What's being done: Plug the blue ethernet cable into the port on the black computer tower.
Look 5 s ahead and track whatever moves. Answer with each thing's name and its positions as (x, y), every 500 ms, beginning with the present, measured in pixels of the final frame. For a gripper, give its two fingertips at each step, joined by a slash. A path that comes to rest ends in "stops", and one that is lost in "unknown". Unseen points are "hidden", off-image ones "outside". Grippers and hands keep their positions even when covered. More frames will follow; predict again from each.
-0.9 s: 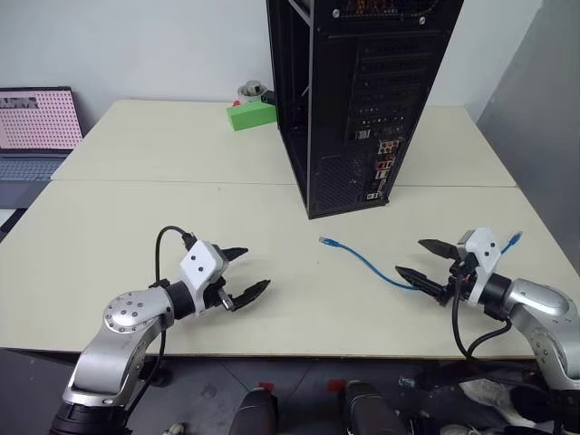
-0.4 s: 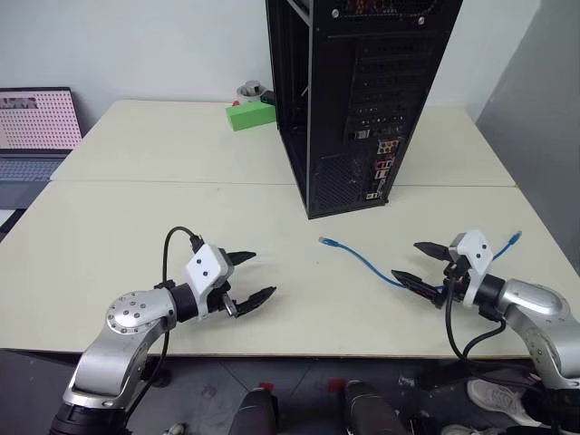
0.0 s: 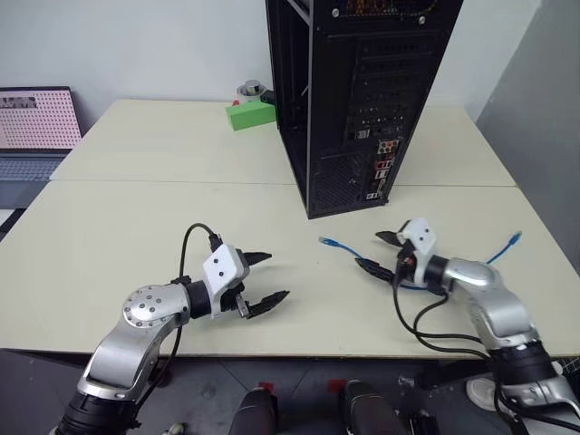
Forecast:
blue ethernet cable: (423, 274) (423, 274) (422, 274) (409, 278) (406, 282) (406, 283) (407, 285) (409, 286) (411, 286) (410, 289) (421, 283)
left gripper: (272, 256)/(290, 291) (273, 254)/(290, 290) (270, 247)/(287, 282) (286, 250)/(296, 287) (293, 264)/(296, 283) (296, 272)/(297, 281) (300, 271)/(300, 278) (304, 266)/(302, 274) (308, 261)/(304, 270) (308, 263)/(304, 273) (302, 245)/(310, 273)
right gripper: (354, 258)/(375, 234) (329, 254)/(342, 235) (334, 248)/(337, 244) (317, 266)/(318, 262) (314, 274)/(314, 270) (314, 276)/(315, 271) (314, 281)/(317, 269) (312, 281)/(319, 267) (311, 281)/(321, 266) (316, 278)/(321, 270) (335, 253)/(340, 246)

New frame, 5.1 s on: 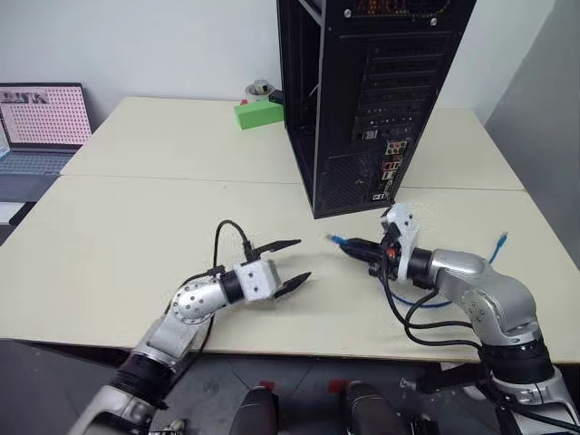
blue ethernet cable: (424, 282) (439, 257) (442, 256) (444, 254) (441, 253) (440, 251) (437, 250) (434, 248) stops
left gripper: (301, 240)/(311, 273) (314, 209)/(344, 227) (318, 206)/(349, 223) stops
right gripper: (340, 247)/(344, 240) (383, 194)/(388, 188) (387, 185)/(392, 181) (388, 180)/(394, 175) (387, 178)/(392, 174) (385, 177)/(391, 172) (382, 176)/(387, 171) (378, 175)/(383, 171) (377, 173)/(382, 169) stops

